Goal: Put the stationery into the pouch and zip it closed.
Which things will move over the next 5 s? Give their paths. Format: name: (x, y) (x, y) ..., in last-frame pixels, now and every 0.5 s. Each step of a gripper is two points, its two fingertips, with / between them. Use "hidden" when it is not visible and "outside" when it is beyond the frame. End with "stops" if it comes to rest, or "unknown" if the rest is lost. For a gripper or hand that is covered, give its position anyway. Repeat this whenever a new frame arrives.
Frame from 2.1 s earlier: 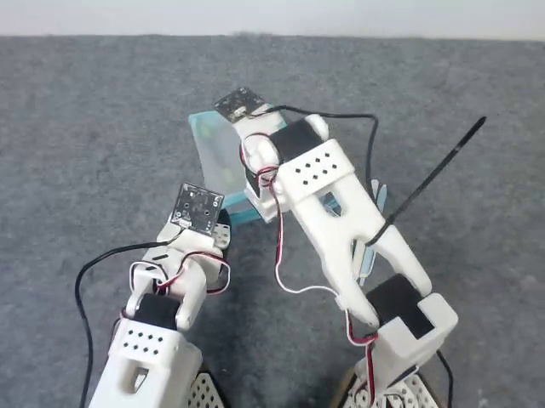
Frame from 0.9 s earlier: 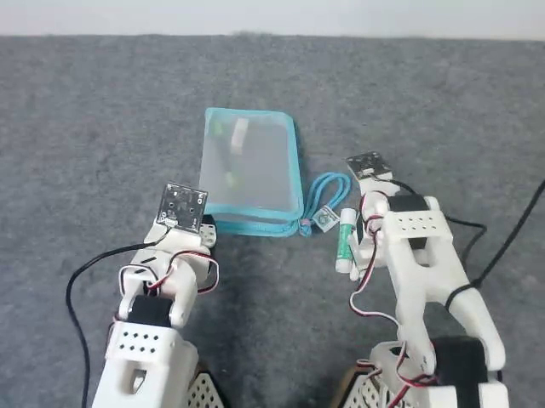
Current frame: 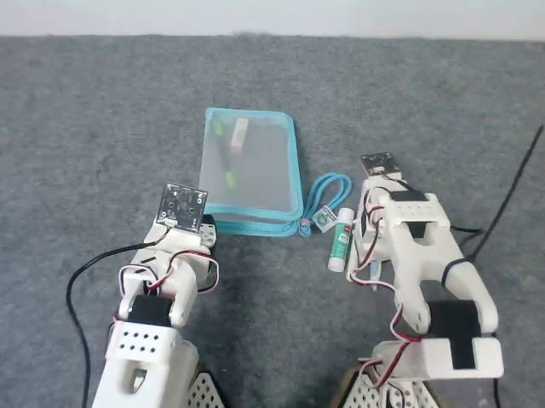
blue mesh zipper pouch: (251, 172) (251, 172) (251, 172) (251, 172) (252, 167) (244, 162) (237, 168) (232, 173) (236, 175) (240, 174) (243, 174)
green-capped highlighter: (224, 155) (224, 155) (224, 155) (224, 155) (229, 154) (219, 154) (217, 152) (219, 153) (232, 155) (239, 153) (242, 152)
white and pink eraser: (239, 136) (239, 136) (239, 136) (239, 136) (241, 134) (225, 133) (227, 134) (232, 136) (244, 138) (253, 137) (257, 135)
light blue pen: (375, 238) (373, 228) (305, 243) (292, 246) (292, 196) (289, 183) (274, 191) (261, 198) (261, 196) (265, 191) (271, 188)
cream white pen: (357, 233) (357, 235) (357, 235) (357, 235) hidden hidden hidden (357, 235) (357, 235) (356, 235) (347, 239)
green and white glue stick: (341, 240) (341, 240) (341, 240) (341, 240) (341, 240) (341, 240) (341, 240) (341, 240) (341, 240) hidden (323, 241)
left gripper: (203, 211)/(209, 213) (203, 211)/(209, 213) (203, 211)/(209, 213) (203, 211)/(209, 213) (216, 210)/(222, 213) (221, 208)/(227, 212) (194, 205)/(201, 207) (173, 204)/(180, 204) (177, 207)/(184, 208) (184, 206)/(191, 207) (188, 206)/(195, 208)
right gripper: (370, 221)/(379, 220) (364, 218)/(374, 214) (295, 242)/(301, 235) (278, 241)/(284, 233) (285, 192)/(293, 187) (281, 172)/(295, 167) (303, 183)/(322, 175) (324, 203)/(348, 193) (333, 239)/(358, 230) (335, 242)/(355, 234) (334, 244)/(345, 239)

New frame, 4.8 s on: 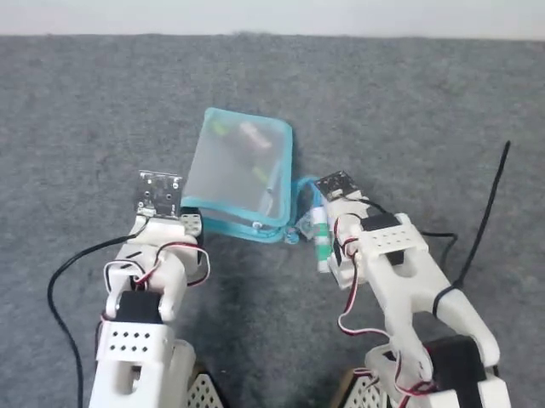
blue mesh zipper pouch: (241, 174) (246, 173) (252, 171) (256, 169) (252, 165) (245, 164) (226, 170) (226, 168) (230, 167) stops
green-capped highlighter: (240, 152) (244, 151) (248, 149) (250, 148) (246, 146) (240, 145) (227, 147) stops
white and pink eraser: (255, 136) (259, 134) (262, 133) (264, 131) (257, 127) (250, 125) (244, 129) (245, 129) (248, 127) stops
light blue pen: (268, 189) (274, 188) (280, 187) (285, 187) hidden hidden (260, 184) (260, 184) (265, 182) stops
cream white pen: (355, 235) (335, 245) (316, 256) (298, 257) (287, 219) (269, 185) (227, 167) (227, 166) (230, 164) stops
green and white glue stick: (322, 241) (324, 241) (327, 241) (329, 242) (330, 243) (331, 245) (332, 245) (333, 245) (335, 250) (345, 250) (390, 199)
left gripper: (186, 206)/(192, 207) (193, 207)/(199, 208) (200, 208)/(206, 209) (207, 208)/(213, 210) (213, 207)/(220, 209) (209, 205)/(216, 207) (171, 201)/(177, 202) (172, 200)/(179, 200) (179, 198)/(186, 200) stops
right gripper: (339, 240)/(352, 235) (326, 251)/(336, 245) (312, 262)/(320, 255) (298, 262)/(304, 255) (282, 217)/(290, 210) (271, 182)/(282, 175) (286, 192)/(307, 181) (314, 207)/(337, 199) (318, 222)/(342, 213) (332, 227)/(350, 222) (380, 185)/(398, 184)

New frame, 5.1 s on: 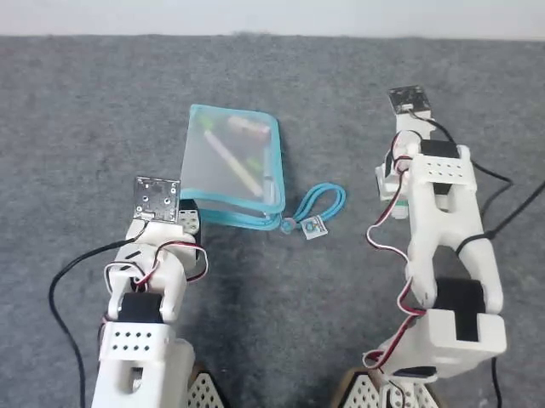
blue mesh zipper pouch: (232, 167) (232, 167) (233, 168) (235, 168) (243, 167) (245, 167) (241, 164) (234, 160) stops
white and pink eraser: (250, 127) (250, 127) (250, 127) (250, 127) (253, 125) (254, 125) (248, 124) hidden (238, 117) stops
light blue pen: (268, 181) (268, 181) (269, 183) (271, 183) (281, 180) (284, 179) hidden hidden hidden (272, 171) (272, 171)
cream white pen: (232, 163) (232, 163) (233, 165) (235, 165) (240, 162) (242, 161) (238, 159) (226, 156) (228, 152) stops
green and white glue stick: (399, 189) (399, 202) hidden hidden (281, 245) (266, 237) hidden (233, 163) (227, 153) (223, 152) (219, 149)
left gripper: (183, 198)/(190, 200) (183, 198)/(190, 200) (185, 202)/(192, 204) (186, 203)/(193, 205) (197, 203)/(204, 205) (200, 203)/(207, 205) (210, 201)/(216, 203) (215, 199)/(221, 202) (197, 199)/(203, 201) stops
right gripper: (390, 177)/(408, 177) (386, 190)/(406, 189) (389, 201)/(406, 201) (389, 196)/(406, 195) (300, 240)/(311, 231) (261, 242)/(271, 230) (245, 200)/(257, 188) (232, 177)/(249, 164) (258, 189)/(281, 173) (281, 232)/(298, 217) (277, 216)/(289, 207)

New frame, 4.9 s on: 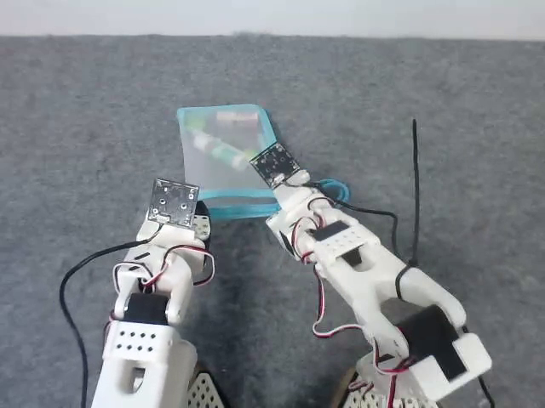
blue mesh zipper pouch: (235, 161) (234, 156) (238, 161) (239, 161) (239, 161) (252, 170) (268, 183) (272, 187) (269, 186) (268, 184) (272, 162)
green-capped highlighter: (226, 140) (227, 137) (230, 139) (231, 139) (231, 139) (250, 146) (276, 160) (283, 164) (280, 162) (278, 160) (285, 144)
white and pink eraser: (238, 117) (238, 117) (241, 119) (241, 119) (241, 119) (269, 128) (303, 147) (310, 152) (305, 148) (302, 145) (310, 135)
light blue pen: (272, 171) hidden (276, 168) (276, 168) (276, 168) (289, 182) (304, 203) (306, 209) (304, 205) (302, 201) hidden
cream white pen: (230, 150) (232, 145) (234, 148) (235, 149) (235, 149) (253, 158) (275, 172) (280, 175) (276, 172) (273, 171) hidden
green and white glue stick: (221, 150) (215, 145) (217, 147) (218, 147) (218, 147) (236, 154) (260, 164) (265, 168) (262, 167) (261, 165) hidden
left gripper: (196, 199)/(202, 201) (192, 196)/(198, 198) (203, 199)/(209, 201) (205, 200)/(211, 201) (205, 200)/(211, 201) (204, 201)/(210, 203) (206, 204)/(212, 207) (209, 210)/(215, 212) (209, 213)/(215, 216) (209, 212)/(215, 215) (199, 202)/(224, 212)
right gripper: (276, 218)/(289, 209) (282, 207)/(289, 201) (285, 226)/(292, 219) (285, 224)/(295, 216) (286, 218)/(295, 211) (270, 234)/(276, 228) (242, 254)/(246, 245) (256, 259)/(278, 233) (279, 251)/(313, 210) (272, 232)/(290, 192) (280, 203)/(292, 179)

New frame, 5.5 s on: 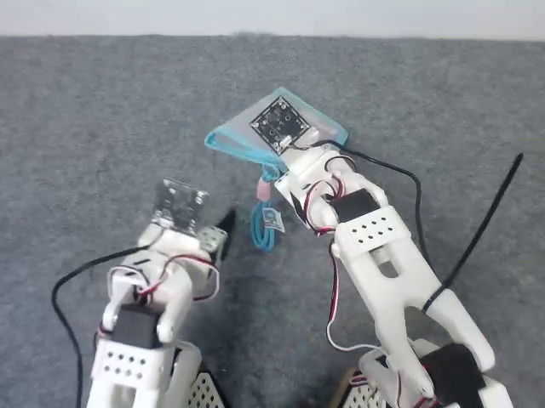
blue mesh zipper pouch: (277, 139) (271, 158) (269, 166) (278, 163) (289, 164) (296, 164) (314, 174) (330, 187) (336, 196) (341, 202) (342, 204)
green-capped highlighter: (292, 127) (287, 146) (285, 153) (293, 150) (302, 149) (307, 149) (320, 155) (329, 164) (331, 169) (334, 172) (335, 173)
white and pink eraser: (318, 124) (313, 142) (311, 150) (315, 144) (321, 140) (323, 137) (334, 139) (343, 144) stops
light blue pen: hidden hidden hidden hidden hidden hidden (367, 188) (369, 194) (373, 199) (376, 197) (377, 196)
cream white pen: hidden hidden hidden hidden hidden (307, 157) (318, 165) (329, 174) (332, 179) (335, 181) (336, 182)
green and white glue stick: hidden (266, 154) (266, 154) (273, 152) (282, 151) (286, 151) (301, 159) (314, 170) (319, 177) (322, 182) (324, 184)
left gripper: (189, 192)/(234, 208) (213, 199)/(257, 216) (229, 204)/(253, 216) (209, 202)/(220, 208) (185, 201)/(196, 205) (185, 203)/(196, 207) (202, 212)/(223, 215) (201, 213)/(237, 220) (192, 215)/(235, 226) (196, 230)/(236, 242) (194, 254)/(215, 261)
right gripper: (288, 173)/(295, 167) (278, 200)/(285, 193) (274, 210)/(281, 203) (283, 210)/(290, 204) (296, 214)/(302, 207) (306, 216)/(313, 209) (328, 229)/(335, 222) (345, 249)/(373, 226) (356, 263)/(406, 229) (371, 272)/(426, 249) (377, 275)/(411, 265)

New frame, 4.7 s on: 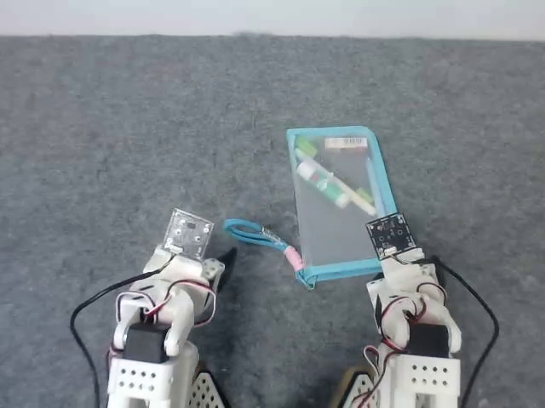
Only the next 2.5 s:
blue mesh zipper pouch: (342, 204) (342, 199) (342, 192) stops
green-capped highlighter: (335, 173) (332, 167) (329, 159) stops
white and pink eraser: (346, 145) (343, 140) (339, 134) stops
light blue pen: (377, 196) (376, 191) (374, 182) stops
cream white pen: (336, 182) (333, 177) (331, 170) stops
green and white glue stick: (324, 184) (322, 180) (320, 174) stops
left gripper: (198, 236)/(237, 248) (187, 255)/(202, 260) (176, 257)/(184, 258) stops
right gripper: (377, 275)/(434, 257) (371, 271)/(396, 263) (370, 269)/(382, 265) (384, 276)/(393, 273) stops

